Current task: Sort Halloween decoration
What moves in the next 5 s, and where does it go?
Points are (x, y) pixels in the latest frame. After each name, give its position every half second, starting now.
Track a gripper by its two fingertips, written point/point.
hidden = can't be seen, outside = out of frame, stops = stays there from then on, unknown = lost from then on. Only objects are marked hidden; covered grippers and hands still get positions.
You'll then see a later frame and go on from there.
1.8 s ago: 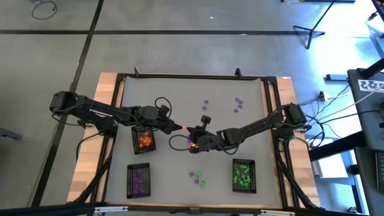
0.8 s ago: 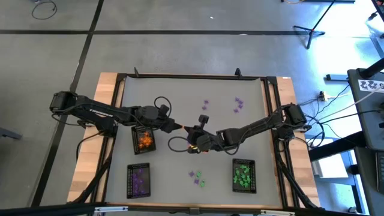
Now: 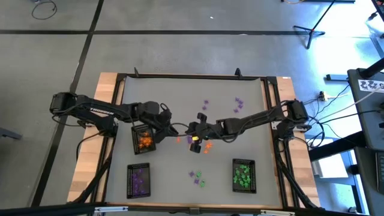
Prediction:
robot's left gripper: (178, 134)/(178, 136) (172, 136)/(173, 138) (169, 133)/(170, 134) (166, 128)/(167, 129) (166, 128)/(166, 130) (166, 131)/(166, 132) (170, 135)/(169, 137) (170, 137)/(170, 139) (177, 138)/(177, 140) (177, 138)/(177, 140) (178, 141)/(177, 143)
robot's right gripper: (186, 132)/(186, 132) (184, 139)/(184, 136) (180, 143)/(181, 137) (179, 142)/(180, 136) (178, 140)/(178, 139) (179, 138)/(179, 138) (174, 142)/(174, 142) (178, 138)/(178, 138) (179, 140)/(179, 140) stops

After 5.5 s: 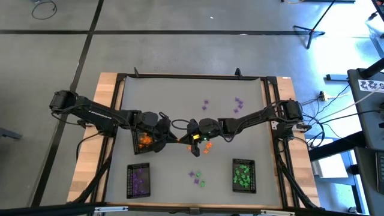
orange pumpkin decoration: (179, 141) (177, 141) (174, 142) (148, 134) (147, 138) (146, 141) stops
robot's left gripper: (178, 141)/(178, 143) (177, 142)/(177, 142) (166, 140)/(166, 140) (146, 132)/(146, 132) (145, 133)/(146, 134) (161, 133)/(161, 135) (173, 141)/(172, 143) stops
robot's right gripper: (178, 141)/(178, 141) (178, 140)/(178, 140) (179, 145)/(179, 138) (181, 143)/(182, 137) (187, 142)/(188, 136) (209, 145)/(210, 140) (210, 145)/(212, 141) (209, 145)/(211, 140) (210, 143)/(210, 142) (208, 145)/(209, 143) (207, 148)/(208, 141)

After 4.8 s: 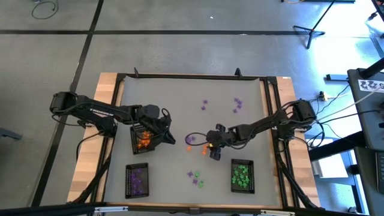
orange pumpkin decoration: (205, 146) (207, 145) (206, 144) (196, 138) (191, 138) (191, 142) stops
orange pumpkin decoration: (208, 145) (209, 144) (208, 143) (198, 137) (192, 132) (192, 130) (192, 130) (191, 130) (191, 135) (191, 141) (190, 143)
robot's left gripper: (175, 142)/(175, 144) (175, 142)/(175, 143) (175, 142)/(175, 143) (180, 131)/(180, 132) (184, 131)/(184, 132) (190, 134)/(190, 136) (190, 131)/(190, 133) (190, 133)/(190, 135) (189, 136)/(189, 136) (182, 134)/(182, 134) (179, 134)/(179, 134)
robot's right gripper: (207, 147)/(209, 141) (208, 145)/(208, 143) (207, 141)/(207, 141) (196, 135)/(196, 135) (192, 131)/(192, 131) (192, 130)/(192, 130) (192, 131)/(192, 131) (191, 131)/(191, 131) (191, 133)/(191, 133) (191, 137)/(192, 132) (194, 139)/(196, 132)

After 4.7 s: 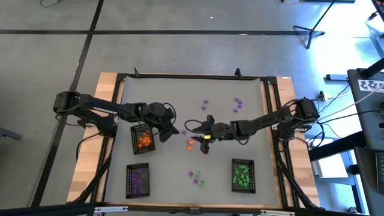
orange pumpkin decoration: hidden (205, 152) (204, 152) (203, 152) (202, 151) (198, 144) (194, 138) (191, 136) (190, 134) (189, 132) (189, 131)
robot's left gripper: (179, 133)/(179, 133) (179, 135)/(179, 135) (185, 137)/(186, 138) (187, 140)/(186, 142) (187, 140)/(186, 141) (187, 140)/(187, 141) (189, 135)/(189, 136) (188, 133)/(189, 134) (188, 136)/(188, 137) (188, 138)/(188, 140) (183, 136)/(184, 137)
robot's right gripper: (191, 137)/(193, 130) (197, 143)/(199, 136) (204, 155)/(205, 148) (204, 156)/(205, 150) (205, 152)/(205, 152) (199, 146)/(199, 146) (194, 135)/(194, 135) (193, 135)/(193, 135) (192, 133)/(192, 133) (192, 134)/(192, 134) (193, 146)/(194, 143)

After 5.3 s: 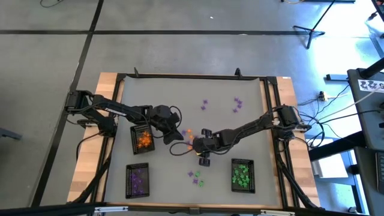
orange pumpkin decoration: (191, 142) hidden hidden (183, 158) (188, 153) (189, 148) (187, 147) (186, 146) (185, 145) (182, 143) (168, 136)
robot's left gripper: (183, 138)/(183, 140) (183, 138)/(183, 139) (183, 142)/(183, 143) (181, 152)/(180, 154) (184, 148)/(184, 150) (185, 147)/(185, 148) (185, 147)/(184, 149) (186, 146)/(185, 147) (184, 145)/(184, 146) (183, 147)/(183, 147) (165, 137)/(165, 137)
robot's right gripper: (197, 152)/(197, 148) (198, 149)/(199, 148) (197, 147)/(197, 147) (184, 158)/(184, 158) (189, 154)/(189, 154) (191, 149)/(191, 149) (190, 147)/(190, 147) (186, 147)/(186, 147) (186, 146)/(186, 146) (187, 149)/(186, 148) (188, 152)/(186, 148)

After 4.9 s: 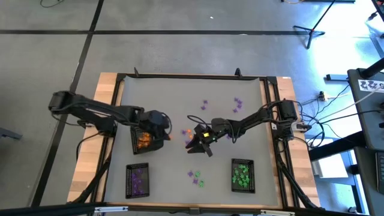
orange pumpkin decoration: (170, 136) (157, 136) hidden hidden hidden hidden hidden (146, 139) stops
orange pumpkin decoration: (191, 137) (191, 137) (191, 137) (191, 137) (191, 137) hidden hidden hidden (185, 134) stops
robot's left gripper: (170, 140)/(170, 140) (149, 138)/(149, 138) (147, 137)/(148, 139) (158, 140)/(158, 141) (166, 136)/(166, 138) (172, 137)/(171, 139) (173, 139)/(173, 141) (174, 132)/(175, 134) (180, 136)/(180, 137) (183, 133)/(184, 134) (183, 133)/(183, 134)
robot's right gripper: (188, 152)/(186, 148) (187, 152)/(186, 148) (187, 149)/(186, 145) (192, 139)/(193, 134) (193, 139)/(194, 134) (192, 140)/(193, 135) (192, 137)/(192, 136) (190, 133)/(190, 133) stops

